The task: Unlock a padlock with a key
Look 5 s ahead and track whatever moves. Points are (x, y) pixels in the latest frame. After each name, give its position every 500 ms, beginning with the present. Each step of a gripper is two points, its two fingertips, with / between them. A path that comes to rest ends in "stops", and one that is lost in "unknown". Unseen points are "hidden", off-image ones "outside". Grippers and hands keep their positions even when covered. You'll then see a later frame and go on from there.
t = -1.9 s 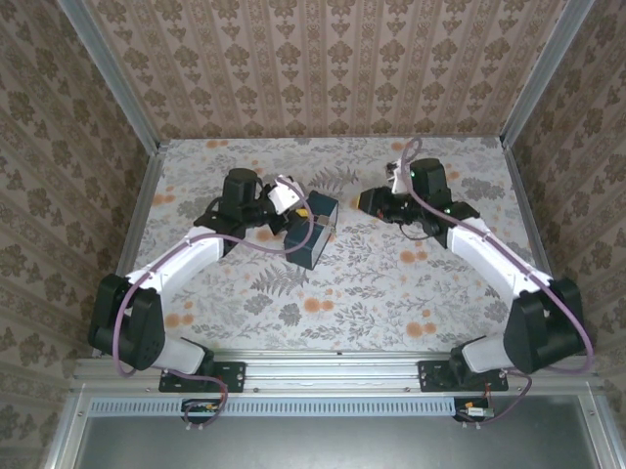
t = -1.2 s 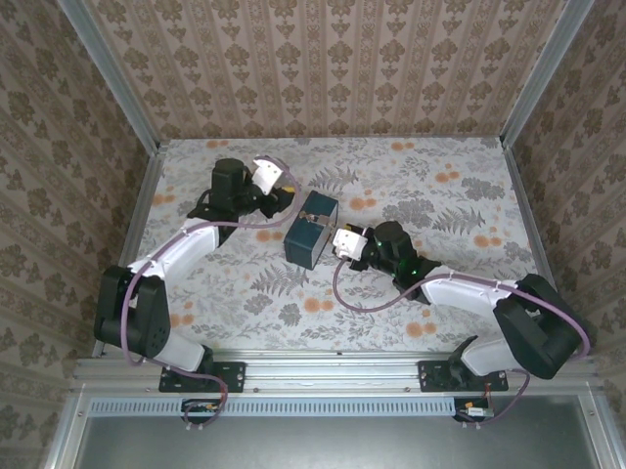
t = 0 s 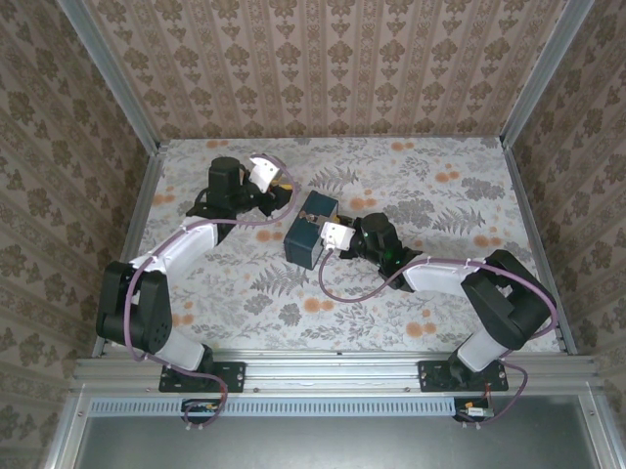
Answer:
robot's left gripper: (282, 177)/(293, 186) (284, 177)/(294, 187) (295, 187)/(304, 197) (300, 198)/(308, 207) (300, 199)/(308, 207) (301, 201)/(308, 209) (302, 201)/(308, 209) (315, 206)/(320, 221) (316, 196)/(319, 218) (325, 207)/(324, 228) (328, 212)/(328, 224)
robot's right gripper: (329, 225)/(332, 218) (331, 221)/(333, 218) (335, 222)/(336, 220) (333, 220)/(333, 219) (331, 216)/(332, 215) (329, 210)/(329, 210) (329, 208)/(330, 208) (330, 213)/(331, 213) stops

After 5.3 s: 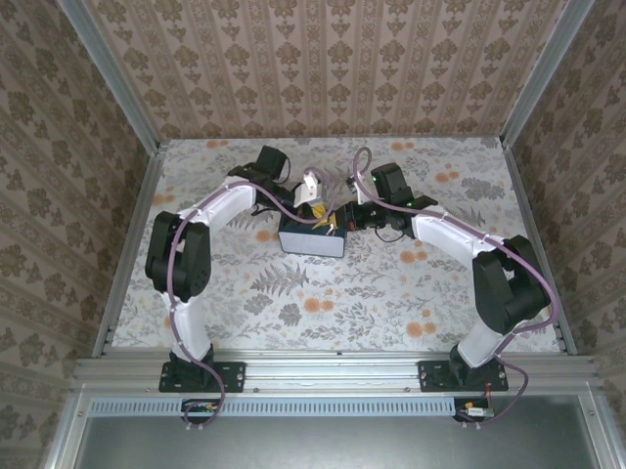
blue tin box with Starry Night lid: (313, 233) (313, 235) (310, 238) (312, 241) (313, 244) (315, 247) stops
small metal padlock: (330, 220) (330, 221) (327, 223) (328, 225) (330, 227) (331, 231) (328, 232) (327, 232) (326, 233) (325, 235) (324, 241)
small keys on a ring: (331, 230) (330, 230) (326, 230) (328, 233) (329, 236) (332, 239) (333, 242) (334, 242) (334, 244) (334, 246) (333, 252)
robot's left gripper: (327, 217)/(327, 222) (327, 218)/(327, 222) (323, 220)/(323, 224) (323, 225)/(324, 229) (324, 228)/(325, 232) (329, 227)/(330, 231) (326, 214)/(328, 228) (309, 193)/(315, 205) (294, 203)/(303, 210) (291, 209)/(301, 214) (286, 212)/(297, 215)
robot's right gripper: (332, 217)/(332, 217) (331, 217)/(331, 217) (327, 218)/(327, 218) (328, 224)/(329, 224) (330, 226)/(330, 229) (334, 223)/(338, 230) (345, 229)/(350, 234) (333, 222)/(340, 225) (320, 234)/(327, 234) (325, 217)/(332, 218) (317, 232)/(323, 232)

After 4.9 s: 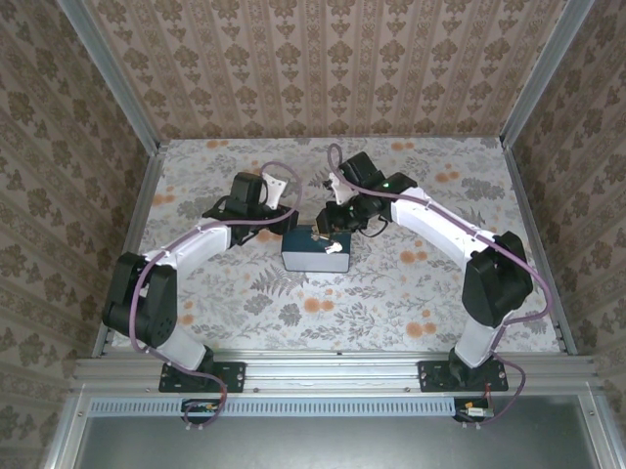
blue tin box with Starry Night lid: (317, 248) (314, 256) (312, 286) (312, 286) (310, 281) (305, 270) (300, 260) stops
small metal padlock: (324, 236) (323, 259) (322, 326) (321, 326) (320, 321) (316, 307) (314, 296) stops
small keys on a ring: (334, 247) (331, 273) (330, 337) (327, 336) (325, 332) (320, 322) (317, 314) stops
robot's left gripper: (287, 212)/(297, 215) (289, 213)/(300, 216) (292, 214)/(303, 216) (288, 228)/(300, 231) (267, 244)/(279, 245) (266, 247)/(278, 246) (274, 232)/(286, 232) (282, 222)/(294, 222) (285, 227)/(297, 227) stops
robot's right gripper: (317, 228)/(323, 227) (315, 250)/(320, 250) (318, 245)/(324, 246) (327, 261)/(335, 262) (319, 308)/(326, 308) (319, 305)/(326, 304) (321, 277)/(333, 275) (314, 297)/(329, 295) (305, 292)/(318, 290) (315, 303)/(328, 301) (314, 302)/(327, 301)

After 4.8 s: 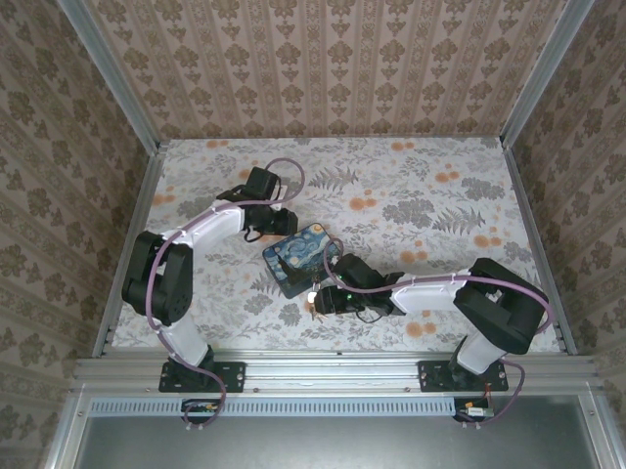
blue tin box with Starry Night lid: (300, 260) (299, 260) (299, 261) (298, 261) (297, 262) (302, 262) (313, 257) (330, 242) (331, 249) (333, 256) (334, 260)
small metal padlock: (313, 295) (313, 295) (310, 295) (309, 295) (309, 295) (315, 291) (326, 279) (339, 249) (340, 253) (340, 257) (340, 259)
small keys on a ring: (316, 314) (316, 314) (308, 309) (304, 307) (303, 307) (312, 305) (327, 296) (343, 266) (344, 270) (344, 275) (344, 278)
robot's left gripper: (284, 227)/(295, 227) (285, 230)/(295, 230) (286, 229)/(295, 229) (285, 232)/(294, 231) (281, 234)/(289, 233) (278, 234)/(286, 233) (292, 237)/(301, 236) (311, 237)/(318, 236) (317, 246)/(324, 244) (309, 240)/(315, 238) (300, 217)/(308, 215)
robot's right gripper: (314, 302)/(327, 301) (312, 301)/(325, 300) (306, 296)/(317, 293) (309, 289)/(315, 287) (306, 292)/(316, 290) (302, 291)/(307, 289) (329, 274)/(333, 273) (337, 245)/(342, 244) (335, 249)/(341, 248) (338, 237)/(349, 233) (347, 281)/(362, 264)

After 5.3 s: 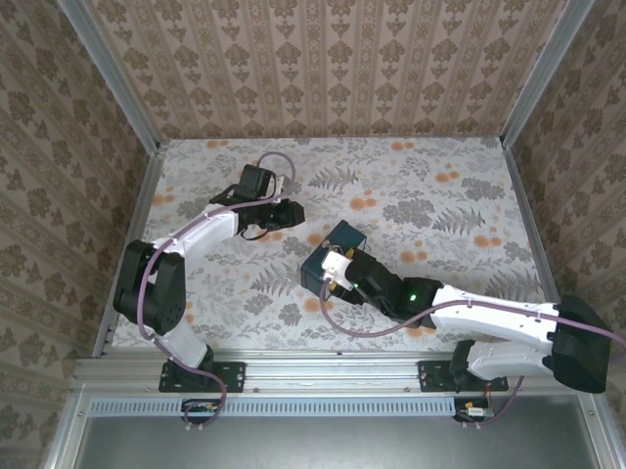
blue tin box with Starry Night lid: (334, 260) (334, 258) (335, 256) (335, 254) (335, 252) (335, 251) (335, 249) (334, 246) stops
small metal padlock: hidden (340, 255) (341, 252) (342, 248) (342, 244) (342, 240) (342, 236) (342, 234) (340, 233) hidden (346, 230)
robot's left gripper: (297, 219)/(305, 217) (302, 221)/(310, 219) (306, 230)/(317, 228) (309, 251)/(319, 251) (311, 249)/(320, 249) (312, 248)/(320, 248) (312, 246)/(318, 246) stops
robot's right gripper: (334, 276)/(347, 254) (334, 268)/(343, 249) (342, 269)/(351, 249) (340, 264)/(347, 246) (347, 252)/(353, 242) (359, 240)/(366, 233) (355, 252)/(367, 234) (350, 246)/(357, 227) (350, 236)/(353, 226) (352, 232)/(355, 226) (352, 230)/(355, 227)

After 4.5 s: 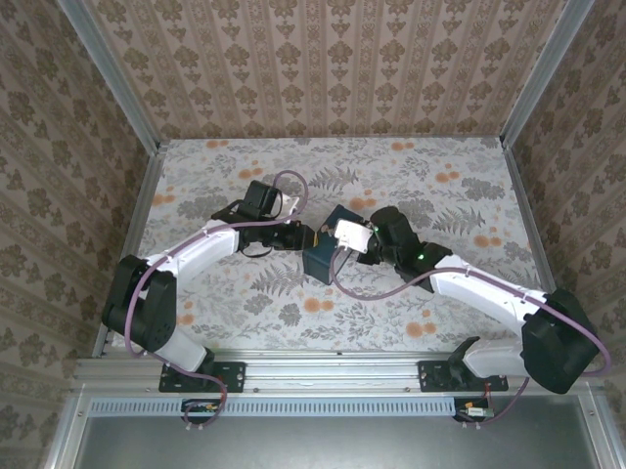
blue tin box with Starry Night lid: (334, 244) (333, 243) (333, 243) (334, 241) (335, 238) (337, 236) (340, 240) (337, 235) (341, 237) (339, 235) (327, 225)
small metal padlock: hidden (346, 230) (345, 230) (343, 229) (341, 227) (339, 225) (340, 221) (390, 200) (408, 253) hidden hidden
small keys on a ring: hidden (359, 249) (355, 244) (352, 242) (349, 241) (346, 240) (344, 234) (389, 216) (412, 260) hidden hidden
robot's left gripper: (311, 242)/(316, 242) (312, 241)/(317, 241) (312, 241)/(317, 240) (313, 240)/(318, 240) (317, 239)/(321, 239) (321, 238)/(325, 237) (323, 238)/(326, 238) (316, 234)/(320, 233) (322, 236)/(326, 235) (322, 234)/(327, 234) (314, 226)/(319, 225)
robot's right gripper: (352, 232)/(355, 225) (352, 231)/(355, 227) (348, 235)/(353, 232) (346, 235)/(349, 235) (342, 232)/(345, 233) (338, 224)/(341, 226) (342, 217)/(346, 219) (389, 200)/(393, 202) (405, 240)/(417, 247) (362, 250)/(364, 251) (327, 240)/(329, 241)

